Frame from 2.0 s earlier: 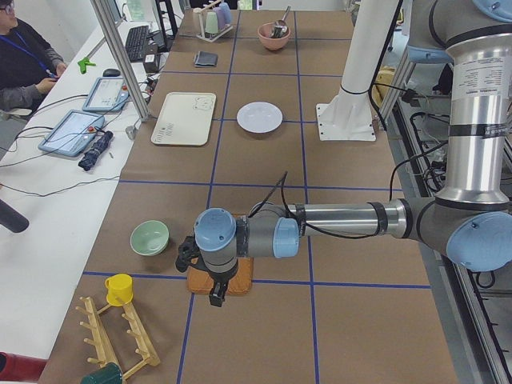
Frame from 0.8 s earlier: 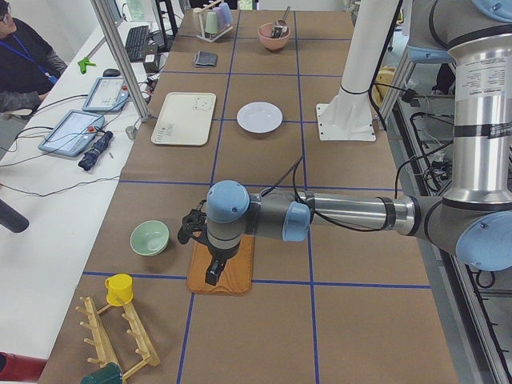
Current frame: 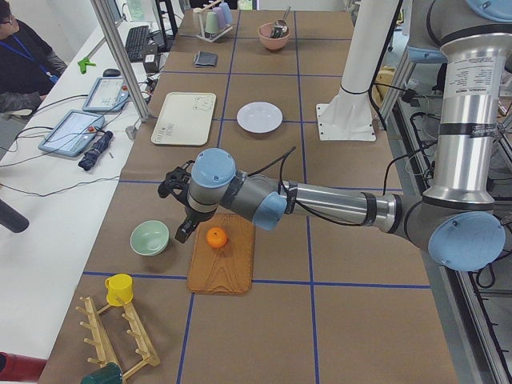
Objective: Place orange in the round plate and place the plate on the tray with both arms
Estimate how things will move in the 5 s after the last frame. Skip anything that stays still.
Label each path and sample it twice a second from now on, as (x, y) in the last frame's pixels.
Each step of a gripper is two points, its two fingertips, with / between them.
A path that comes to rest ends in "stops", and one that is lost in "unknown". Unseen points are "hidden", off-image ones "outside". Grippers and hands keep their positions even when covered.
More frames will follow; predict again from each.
orange: (217, 238) (217, 238) (217, 238) (217, 238) (217, 236) (218, 221) (222, 173) (234, 139) (248, 125) (253, 120) (258, 114)
robot's left gripper: (183, 239)/(202, 216) (196, 238)/(209, 215) (208, 243)/(218, 221) (212, 246)/(222, 226) (209, 247)/(219, 228) (209, 232)/(217, 218) (210, 180)/(215, 166) (231, 143)/(234, 132) (248, 123)/(250, 112) (253, 121)/(254, 110) (258, 120)/(259, 110)
robot's right gripper: (247, 1)/outside (243, 10)/(244, 4) (243, 12)/(244, 6) (243, 13)/(244, 6) (243, 13)/(244, 6) (243, 13)/(244, 6) (243, 13)/(244, 7) (243, 14)/(243, 8) (243, 17)/(243, 10) (242, 18)/(243, 12) (240, 26)/(242, 21)

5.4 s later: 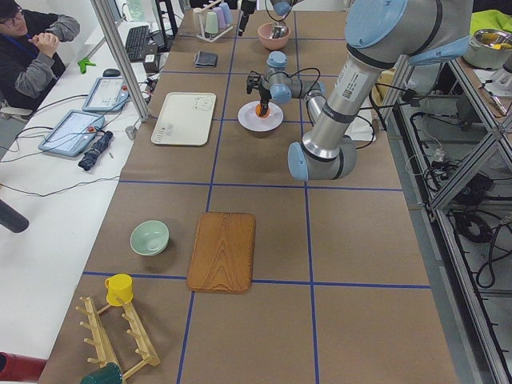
orange: (262, 110) (259, 113) (258, 113) (258, 113) (258, 113) (258, 113) (258, 113) (258, 114) (257, 114) (255, 115) (253, 116)
robot's left gripper: (260, 117)/(261, 106) (252, 113)/(254, 99) (210, 142)/(221, 128) (167, 237)/(184, 215) (170, 297)/(187, 267) (178, 305)/(194, 274) (181, 307)/(197, 276) stops
robot's right gripper: (238, 36)/(240, 32) (238, 53)/(242, 49) (248, 69)/(253, 67) (260, 84)/(267, 84) (265, 96)/(272, 95) (269, 103)/(275, 101) (268, 107)/(273, 106) (268, 109)/(272, 108) (268, 111)/(271, 110) (268, 111)/(270, 110) (265, 108)/(266, 108)

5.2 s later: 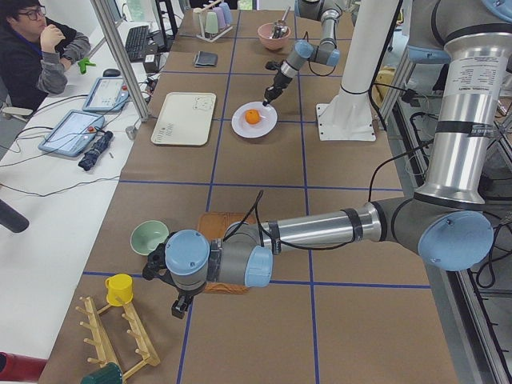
orange: (252, 117) (244, 118) (237, 117) (229, 112) (209, 110) (190, 107) (181, 111) (172, 115) (173, 118) (182, 117) (188, 116)
white round plate: (254, 119) (249, 115) (243, 110) (236, 106) (217, 104) (197, 102) (187, 106) (178, 110) (178, 115) stops
robot's left gripper: (185, 309)/(200, 279) (185, 308)/(201, 278) (185, 308)/(201, 278) (184, 308)/(200, 278) (186, 308)/(202, 278) (193, 309)/(208, 279) (194, 309)/(209, 279) (193, 309)/(209, 279) (192, 307)/(208, 277) (192, 307)/(208, 277) (201, 309)/(213, 278)
robot's right gripper: (260, 104)/(261, 105) (251, 96)/(252, 96) (244, 90)/(245, 91) (239, 84)/(240, 85) (225, 77)/(225, 78) (199, 82)/(200, 82) (181, 87)/(182, 88) (181, 91)/(182, 92) (184, 91)/(187, 92) (186, 84)/(199, 87) (191, 68)/(202, 62)

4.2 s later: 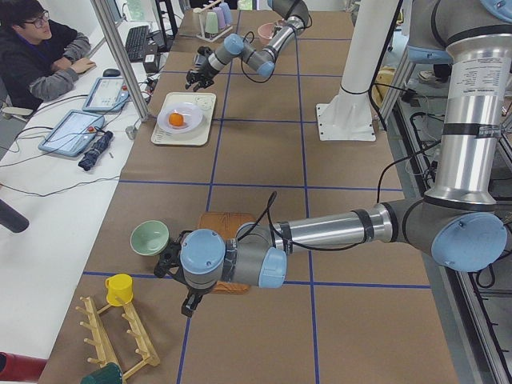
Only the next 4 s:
orange: (176, 119) (187, 116) (188, 117) stops
robot's left gripper: (192, 307)/(208, 277) (194, 309)/(209, 279) (209, 302)/(218, 270) (213, 291)/(223, 260) (212, 289)/(223, 258) (222, 294)/(231, 263) (226, 290)/(235, 259) stops
robot's right gripper: (184, 87)/(193, 90) (188, 79)/(201, 78) (195, 54)/(203, 47) (212, 25)/(213, 16) (237, 3)/outside outside outside stops

